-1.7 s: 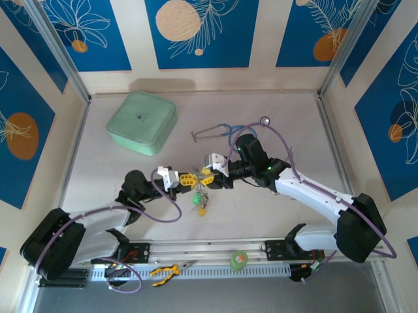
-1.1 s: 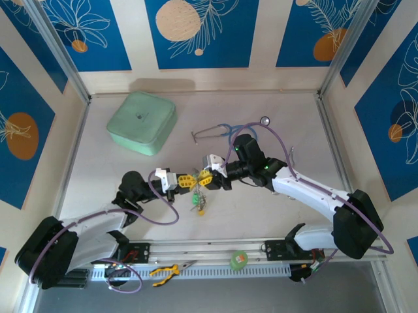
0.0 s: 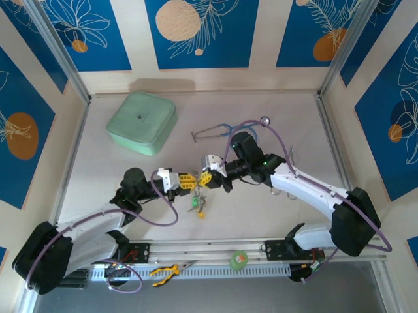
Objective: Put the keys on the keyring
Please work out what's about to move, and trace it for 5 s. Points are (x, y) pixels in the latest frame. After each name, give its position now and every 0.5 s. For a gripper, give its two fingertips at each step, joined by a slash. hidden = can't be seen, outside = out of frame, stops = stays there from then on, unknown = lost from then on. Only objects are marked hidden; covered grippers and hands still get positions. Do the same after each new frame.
key with black tag: (202, 202) (204, 200) (204, 200) (198, 203) (195, 205) (197, 204) (202, 201) (205, 197) (203, 199) (204, 199) (206, 198)
robot's right gripper: (200, 183)/(200, 183) (199, 185)/(199, 179) (199, 180)/(199, 180) (200, 180)/(200, 180) (198, 183)/(198, 183) (200, 181)/(200, 173) (200, 180)/(199, 172) (201, 179)/(201, 179) (200, 179)/(200, 179) (199, 176)/(199, 176) (198, 179)/(198, 175)

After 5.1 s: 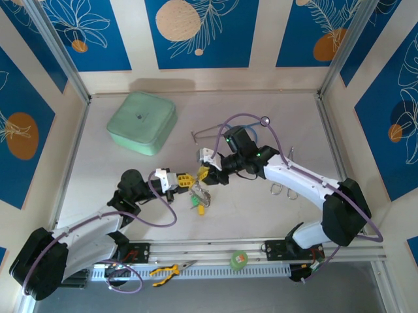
large metal keyring disc with tagged keys: (199, 191) (199, 191) (199, 192) (199, 192) (197, 193) (195, 189) (197, 188) (199, 189) (197, 189) (194, 184) (180, 181)
small key with green head: (197, 179) (199, 181) (198, 182) (197, 182) (196, 182) (196, 180) (197, 179) (200, 179) (200, 178) (194, 172) (186, 173)
key with black tag: (206, 198) (204, 199) (205, 200) (206, 201) (203, 201) (198, 202) (202, 199) (205, 198) (198, 206) (196, 198) hidden
robot's left gripper: (195, 180)/(195, 180) (195, 180)/(195, 180) (196, 180)/(196, 180) (195, 182)/(195, 182) (194, 180)/(194, 180) (194, 178)/(194, 178) (194, 177)/(194, 177) (194, 178)/(194, 178) (195, 179)/(195, 179) (174, 164)/(184, 179) (124, 150)/(148, 154)
robot's right gripper: (199, 179)/(199, 175) (202, 182)/(202, 180) (199, 180)/(199, 180) (203, 177)/(203, 171) (203, 185)/(203, 176) (198, 189)/(198, 179) (196, 182)/(196, 180) (201, 178)/(201, 178) (205, 180)/(205, 180) (202, 169)/(202, 169) (174, 166)/(174, 165)

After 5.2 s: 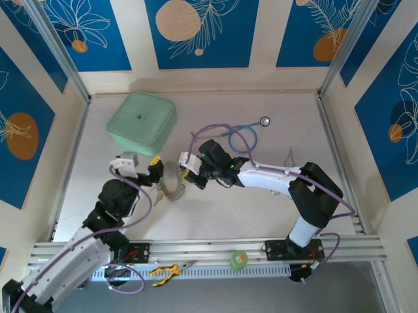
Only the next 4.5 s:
large metal keyring disc with tagged keys: (172, 181) (188, 190) (193, 192) (193, 192) (193, 192) (191, 192) (187, 194) stops
small key with green head: (184, 175) (193, 182) (193, 183) (193, 183) (193, 183) (192, 182) (194, 179) stops
robot's left gripper: (133, 153)/(157, 156) (139, 155)/(163, 156) (136, 156)/(159, 154) (125, 167)/(143, 159) (156, 177)/(173, 174) (170, 169)/(189, 168) (144, 157)/(165, 152) (115, 156)/(140, 153) (118, 155)/(142, 155) (122, 150)/(146, 150)
robot's right gripper: (185, 175)/(185, 174) (221, 193)/(221, 189) (210, 196)/(209, 188) (186, 200)/(185, 193) (205, 171)/(208, 168) (212, 180)/(219, 179) (195, 192)/(200, 191) (256, 143)/(264, 143) (267, 151)/(276, 150) (271, 144)/(280, 143)

